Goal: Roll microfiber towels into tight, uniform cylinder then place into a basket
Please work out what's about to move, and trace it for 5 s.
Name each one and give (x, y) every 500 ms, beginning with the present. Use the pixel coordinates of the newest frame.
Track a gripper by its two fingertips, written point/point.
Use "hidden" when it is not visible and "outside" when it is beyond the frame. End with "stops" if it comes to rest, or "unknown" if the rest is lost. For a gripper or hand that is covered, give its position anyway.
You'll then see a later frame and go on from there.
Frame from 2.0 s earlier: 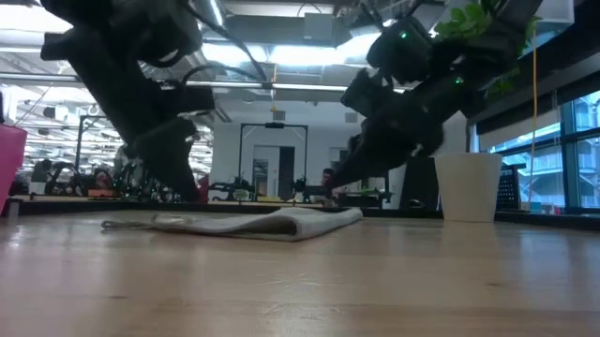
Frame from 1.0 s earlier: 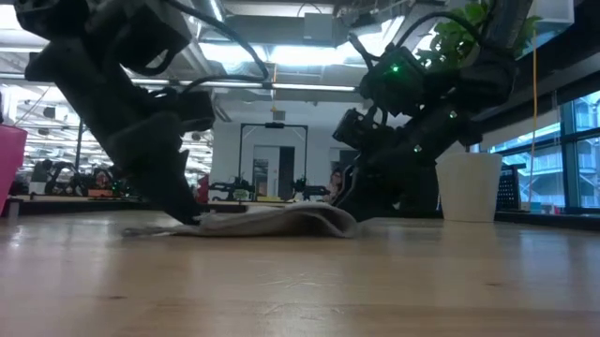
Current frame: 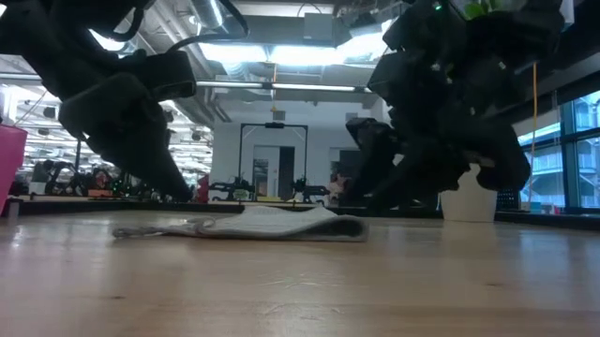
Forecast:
white microfiber towel: (260, 225) (255, 225) (250, 225) (252, 199) (263, 203) (275, 208) (286, 212) (286, 212) (282, 214) (268, 217) (268, 218)
robot's left gripper: (190, 199)/(190, 199) (192, 197)/(192, 197) (188, 197)/(188, 197) (186, 186)/(185, 185) (185, 180)/(184, 179) (185, 180)/(184, 179) (186, 179)/(185, 178) (206, 178)/(208, 177) (211, 179)/(214, 179) (206, 186)/(208, 185) (204, 190)/(203, 190)
robot's right gripper: (367, 204)/(345, 195) (358, 237)/(335, 221) (338, 229)/(336, 227) (294, 171)/(294, 171) (299, 160)/(299, 160) (312, 159)/(312, 159) (314, 162)/(316, 158) (316, 178)/(319, 173) (325, 220)/(326, 219) (325, 232)/(322, 233) (318, 211)/(316, 210)

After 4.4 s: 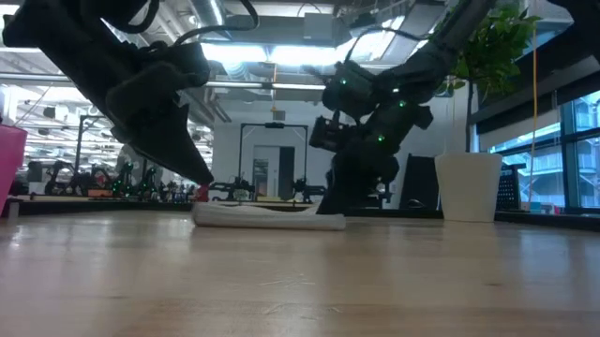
robot's left gripper: (209, 183)/(211, 182) (202, 190)/(202, 190) (232, 156)/(232, 156) (230, 109)/(230, 109) (218, 117)/(214, 117) (207, 148)/(202, 151) (212, 148)/(208, 151) (202, 170)/(196, 175) (204, 191)/(196, 196) (208, 189)/(202, 195) (213, 194)/(208, 200)
robot's right gripper: (326, 231)/(324, 231) (318, 222)/(316, 220) (332, 143)/(329, 146) (367, 107)/(359, 114) (373, 104)/(363, 112) (362, 147)/(348, 148) (358, 143)/(345, 145) (347, 183)/(335, 181) (331, 219)/(321, 210) (329, 230)/(321, 220) (326, 227)/(323, 224)

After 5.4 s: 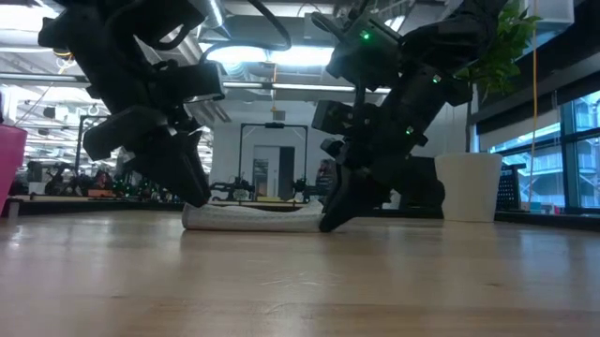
white microfiber towel: (264, 218) (264, 218) (264, 218) (260, 213) (256, 209) (252, 206) (245, 210) stops
robot's left gripper: (208, 198)/(203, 205) (204, 222)/(198, 232) (195, 232)/(194, 233) (193, 201)/(193, 201) (186, 194)/(186, 194) (188, 193)/(188, 193) (188, 194)/(188, 194) (194, 194)/(194, 194) (180, 217)/(180, 217) stops
robot's right gripper: (322, 225)/(322, 224) (323, 225)/(322, 224) (324, 226)/(323, 225) (333, 201)/(332, 201) (309, 175)/(308, 175) (302, 196)/(302, 196) (295, 218)/(295, 218) (296, 226)/(295, 226) (295, 226)/(295, 226) (295, 207)/(294, 207) (321, 181)/(317, 182)

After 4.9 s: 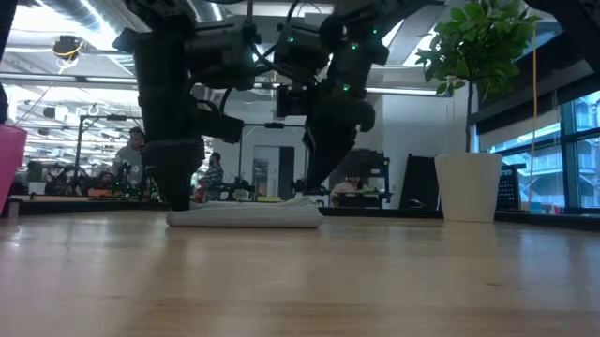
white microfiber towel: (245, 214) (249, 215) (244, 217) (234, 219) (228, 221) (229, 220) (230, 219) (227, 220) stops
pink plastic basket: (8, 167) (8, 167) (8, 167) (8, 167) (8, 167) (8, 167) (8, 167) (8, 167) (10, 171) (15, 183) (24, 185)
robot's left gripper: (182, 220)/(182, 220) (185, 221)/(185, 221) (173, 224)/(173, 224) (145, 230)/(145, 230) (147, 229)/(147, 229) (158, 226)/(156, 228) (173, 209)/(169, 212) (198, 168)/(194, 170) (159, 183)/(145, 186) (151, 213)/(140, 219) (174, 199)/(164, 205)
robot's right gripper: (310, 182)/(308, 183) (354, 156)/(350, 157) (349, 152)/(341, 155) (324, 161)/(314, 163) (300, 227)/(293, 222) (299, 227)/(291, 223) (299, 228)/(291, 224) (300, 229)/(292, 224) (300, 229)/(293, 225) (300, 230)/(293, 225) (293, 224)/(286, 220)

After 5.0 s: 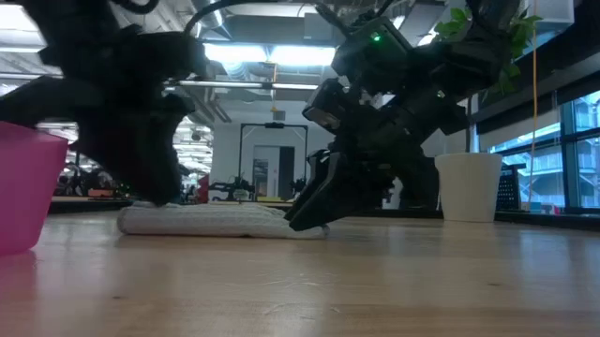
white microfiber towel: (222, 220) (239, 217) (242, 216) (242, 216) (243, 216) (244, 216) (246, 216) (245, 216) (244, 216) (242, 215) (241, 212)
robot's left gripper: (174, 199)/(164, 205) (185, 191)/(178, 197) (181, 207)/(175, 212) (192, 212)/(187, 217) (189, 225)/(184, 230) (185, 229)/(184, 229) (184, 230)/(184, 230) (184, 230)/(184, 230) (184, 230)/(184, 230) (181, 229)/(181, 229) (173, 223)/(173, 223)
robot's right gripper: (293, 224)/(286, 220) (287, 217)/(287, 217) (287, 217)/(287, 217) (287, 217)/(287, 216) (287, 216)/(287, 216) (294, 181)/(292, 180) (301, 169)/(294, 165) (305, 180)/(293, 171) (301, 222)/(294, 208) (299, 216)/(298, 215) (298, 191)/(297, 191)

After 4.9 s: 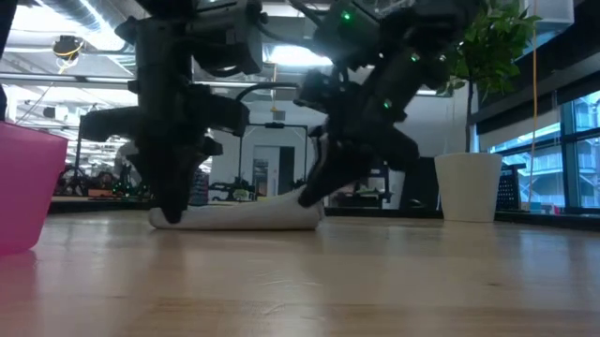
white microfiber towel: (241, 213) (243, 207) (241, 212) (241, 215) (239, 216) (239, 214) (240, 210) (242, 208) (246, 207) (253, 209) (262, 210)
robot's left gripper: (173, 223)/(173, 223) (176, 225)/(175, 225) (181, 225)/(181, 225) (183, 224)/(182, 224) (182, 225)/(182, 225) (194, 212)/(194, 212) (196, 201)/(196, 201) (199, 198)/(199, 198) (213, 202)/(213, 202) (214, 213)/(214, 213) (221, 214)/(221, 214)
robot's right gripper: (302, 199)/(301, 199) (286, 177)/(286, 177) (281, 193)/(282, 193) (281, 206)/(281, 206) (279, 220)/(280, 220) (280, 221)/(280, 221) (280, 221)/(280, 221) (280, 221)/(280, 221) (282, 223)/(282, 223) (291, 206)/(292, 206) (310, 199)/(311, 198)

